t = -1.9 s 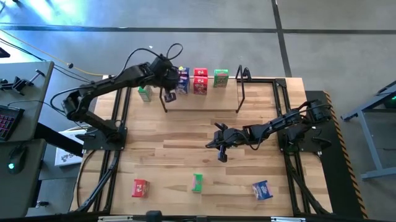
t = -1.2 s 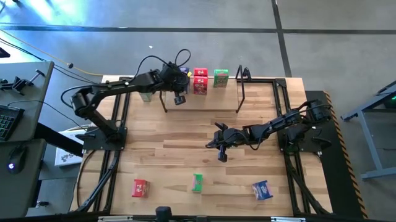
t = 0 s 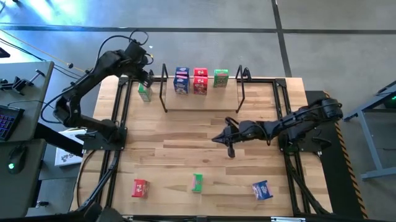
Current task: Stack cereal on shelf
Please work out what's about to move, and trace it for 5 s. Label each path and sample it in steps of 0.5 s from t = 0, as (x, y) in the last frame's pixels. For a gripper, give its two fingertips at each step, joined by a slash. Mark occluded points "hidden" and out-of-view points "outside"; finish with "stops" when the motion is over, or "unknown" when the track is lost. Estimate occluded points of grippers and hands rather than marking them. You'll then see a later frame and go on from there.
green cereal box: (145, 93) (145, 93) (145, 93) (145, 94) (139, 73) (153, 78) (185, 103) (202, 121) (204, 120) (201, 120) (199, 121)
robot's left gripper: (141, 75)/(145, 77) (137, 84)/(145, 88) (138, 86)/(146, 90) (141, 86)/(146, 90) (132, 73)/(137, 77) (139, 70)/(142, 75) (177, 97)/(177, 104) (199, 115)/(199, 121) (203, 116)/(201, 123) (199, 113)/(197, 122) (183, 114)/(183, 123)
robot's right gripper: (212, 140)/(212, 140) (212, 141)/(212, 141) (212, 141)/(212, 141) (212, 141)/(212, 141) (212, 141)/(212, 141) (212, 141)/(212, 141) (217, 146)/(217, 145) (220, 146)/(220, 146) (220, 143)/(220, 143) (219, 135)/(221, 128) (205, 128)/(205, 117)

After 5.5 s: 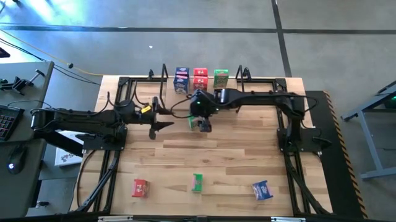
green cereal box: (196, 121) (196, 120) (200, 114) (208, 105) (215, 95) (217, 92) (219, 89) (221, 86) stops
robot's right gripper: (196, 124)/(195, 112) (197, 121)/(196, 110) (198, 122)/(197, 115) (199, 119)/(199, 112) (216, 96)/(216, 89) (221, 89)/(221, 83) (221, 87)/(222, 79) (226, 84)/(228, 76) (232, 88)/(232, 88) (228, 85)/(229, 85) (229, 92)/(229, 92)

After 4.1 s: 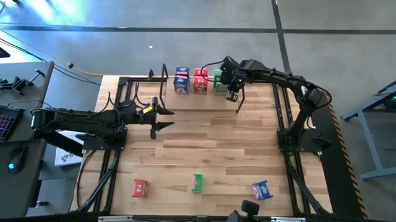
blue cereal box: (262, 190) (262, 190) (262, 190) (262, 190) (262, 190) (262, 190) (262, 190) (239, 167) (209, 139) (190, 125) (185, 123)
robot's left gripper: (175, 114)/(175, 123) (175, 114)/(175, 123) (175, 122)/(174, 126) (181, 133)/(181, 133) (185, 135)/(185, 135) (185, 135)/(185, 135) (185, 133)/(185, 133) (179, 127)/(179, 127) (178, 129)/(178, 129) (177, 135)/(177, 135) (176, 137)/(176, 137)
robot's right gripper: (230, 88)/(230, 88) (229, 85)/(230, 85) (226, 101)/(226, 101) (223, 136)/(223, 136) (249, 174)/(256, 169) (262, 192)/(273, 188) (260, 195)/(270, 192) (245, 188)/(250, 185) (212, 141)/(214, 135) (197, 128)/(197, 122) (189, 126)/(189, 119)

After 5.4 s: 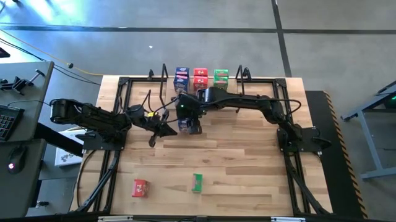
blue cereal box: (186, 124) (186, 124) (186, 124) (186, 124) (185, 124) (185, 124) (185, 124) (185, 118) (185, 104) (181, 94) (182, 95)
robot's left gripper: (178, 135)/(178, 135) (184, 131)/(183, 132) (184, 124)/(183, 132) (189, 117)/(187, 128) (189, 115)/(187, 125) (188, 116)/(186, 126) (186, 117)/(185, 126) (186, 117)/(185, 124) (185, 98)/(184, 105) (181, 88)/(180, 96) (179, 84)/(179, 93)
robot's right gripper: (187, 123)/(186, 115) (192, 125)/(192, 124) (210, 132)/(210, 132) (212, 138)/(212, 138) stops

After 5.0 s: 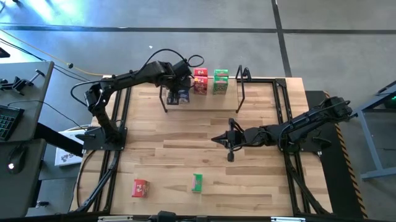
robot's left gripper: (179, 84)/(179, 93) (187, 93)/(187, 99) (190, 96)/(190, 98) (190, 94)/(190, 95) (188, 94)/(188, 96) (191, 96)/(191, 98) (194, 97)/(194, 99) (191, 96)/(191, 97) (190, 96)/(190, 97) (191, 94)/(191, 96) (178, 102)/(178, 103)

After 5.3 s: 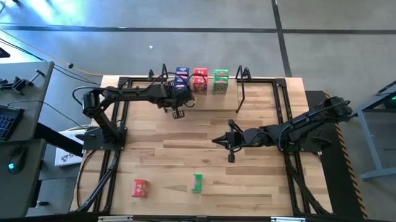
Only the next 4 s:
red cereal box: (140, 188) (140, 188) (140, 188) (140, 188) (140, 188) hidden (140, 188) (140, 188) (145, 178)
robot's left gripper: (178, 98)/(179, 99) (177, 96)/(178, 97) (173, 125)/(174, 127) (155, 162)/(156, 165) (135, 181)/(142, 188) (132, 186)/(144, 190) (133, 191)/(145, 194) (133, 193)/(145, 196) (137, 182)/(144, 186)

